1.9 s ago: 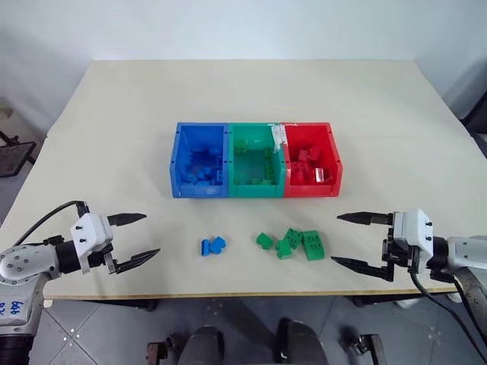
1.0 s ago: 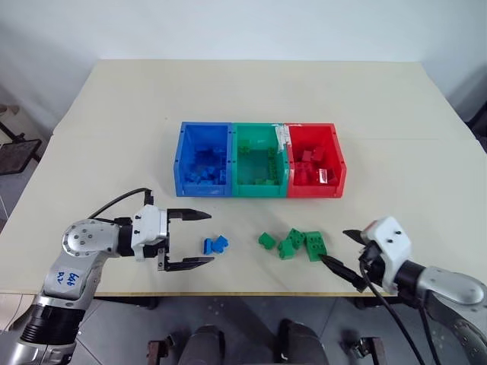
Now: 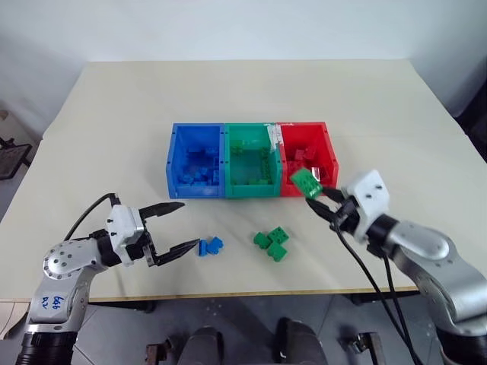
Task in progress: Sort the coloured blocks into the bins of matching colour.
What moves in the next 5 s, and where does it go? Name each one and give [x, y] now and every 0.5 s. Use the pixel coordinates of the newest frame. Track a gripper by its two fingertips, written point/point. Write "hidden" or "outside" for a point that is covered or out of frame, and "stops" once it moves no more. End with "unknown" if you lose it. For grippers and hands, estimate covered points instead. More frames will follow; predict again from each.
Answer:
large green block: [306, 183] [250, 168] [254, 167] [253, 167] [256, 167] [255, 165] [252, 163] stops
small green block: [277, 252] [274, 252] [276, 252] [276, 251] [279, 251] [264, 226] [243, 185] [238, 178] stops
square green block: [278, 236] [275, 236] [278, 236] [278, 235] [276, 233] [274, 233] [272, 233] [272, 233] [270, 233] [268, 231] [263, 229]
left gripper: [186, 204]/[200, 240] [154, 203]/[177, 234] [196, 206]/[208, 242] [210, 219]/[218, 257] [204, 224]/[212, 263] [183, 219]/[197, 254] [155, 208]/[179, 236] [189, 208]/[204, 243] [215, 213]/[223, 250] [202, 218]/[212, 255] [198, 218]/[209, 256]
right gripper: [320, 189]/[305, 198] [268, 148]/[252, 166] [336, 210]/[320, 242] [315, 228]/[304, 265] [286, 240]/[277, 264] [278, 211]/[266, 230] [270, 156]/[254, 179] [320, 190]/[308, 223] [330, 218]/[324, 255] [288, 221]/[282, 243] [271, 225]/[267, 237]

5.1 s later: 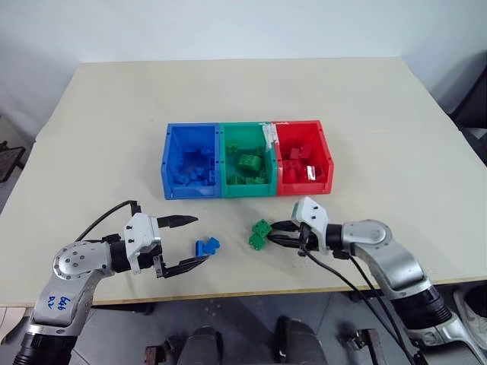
large green block: [249, 162] [248, 162] [247, 162] [249, 162] [251, 162] [253, 162] [258, 162] [262, 163] [261, 163] [258, 162] [255, 161]
small green block: [234, 179] [234, 179] [233, 179] [235, 179] [237, 179] [239, 179] [244, 179] [248, 179] [247, 179] [244, 179] [240, 179]
square green block: [262, 228] [258, 224] [246, 230] [237, 230] [238, 230] [240, 230] [243, 230] hidden [243, 224] [241, 225] [239, 226]
small green block: [256, 242] [256, 242] [250, 248] [250, 252] [251, 251] [253, 251] [256, 250] [262, 224] [269, 158] [258, 161] [256, 174]
left gripper: [199, 218]/[209, 255] [198, 216]/[208, 254] [199, 211]/[209, 249] [195, 213]/[206, 251] [200, 219]/[209, 257] [232, 231]/[238, 269] [255, 238]/[263, 269] [259, 216]/[267, 235] [263, 154]/[274, 166] [208, 169]/[221, 186] [152, 193]/[168, 221]
right gripper: [269, 226]/[266, 236] [266, 207]/[259, 233] [251, 221]/[249, 239] [260, 214]/[259, 228] [288, 207]/[284, 237] [321, 221]/[314, 264] [330, 232]/[319, 276] [344, 231]/[327, 270] [371, 217]/[341, 249] [352, 202]/[326, 235] [317, 192]/[299, 231]

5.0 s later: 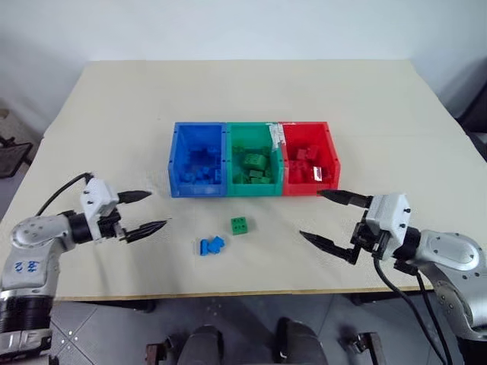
square green block: [239, 226] [240, 225] [240, 225] [240, 203] [240, 182] [237, 170] [239, 171] [241, 171] [243, 171] stops
small blue block: [216, 245] [217, 244] [217, 245] [215, 245] [214, 245] [213, 245] [214, 245] [215, 244] [221, 237] [233, 217] [209, 138]
left gripper: [152, 193]/[168, 221] [205, 208]/[212, 244] [237, 217]/[247, 234] [229, 190]/[241, 212] [220, 164]/[235, 190] [195, 160]/[212, 189] [208, 187]/[223, 216] [221, 214]/[233, 244] [223, 226]/[234, 246] [230, 213]/[237, 224] [204, 138]/[216, 144]
right gripper: [317, 192]/[299, 231] [315, 207]/[303, 245] [333, 230]/[317, 267] [334, 211]/[314, 246] [335, 191]/[310, 225] [326, 181]/[302, 218] [319, 198]/[300, 236] [311, 215]/[298, 254] [314, 225]/[303, 264] [320, 224]/[307, 262] [341, 181]/[312, 214]

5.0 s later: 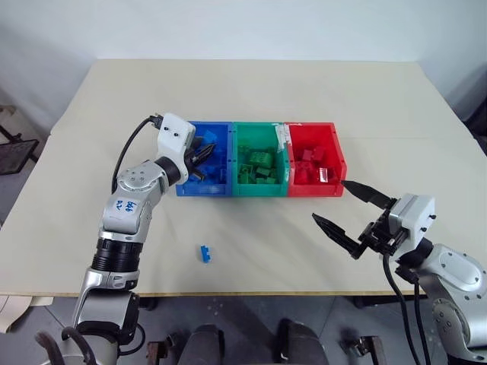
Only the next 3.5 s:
large green block: [261, 159] [250, 159] [255, 159] stops
small green block: [247, 179] [236, 179] [241, 179] stops
square green block: [246, 171] [236, 171] [240, 171] stops
small green block: [263, 172] [253, 171] [257, 171] stops
small blue block: [209, 138] [193, 159] [197, 159] stops
thin blue block: [205, 254] [198, 256] [201, 254] [203, 253] [202, 246] [200, 168] stops
left gripper: [204, 138]/[216, 144] [151, 160]/[177, 183] [158, 193]/[176, 218] [191, 222]/[201, 248] [206, 240]/[210, 255] [200, 150]/[216, 165] [168, 163]/[191, 184] [126, 204]/[148, 232]
right gripper: [341, 181]/[312, 214] [317, 180]/[298, 217] [306, 196]/[292, 236] [303, 215]/[293, 255] [307, 218]/[298, 258] [329, 189]/[304, 220] [329, 196]/[308, 229] [319, 210]/[307, 248]

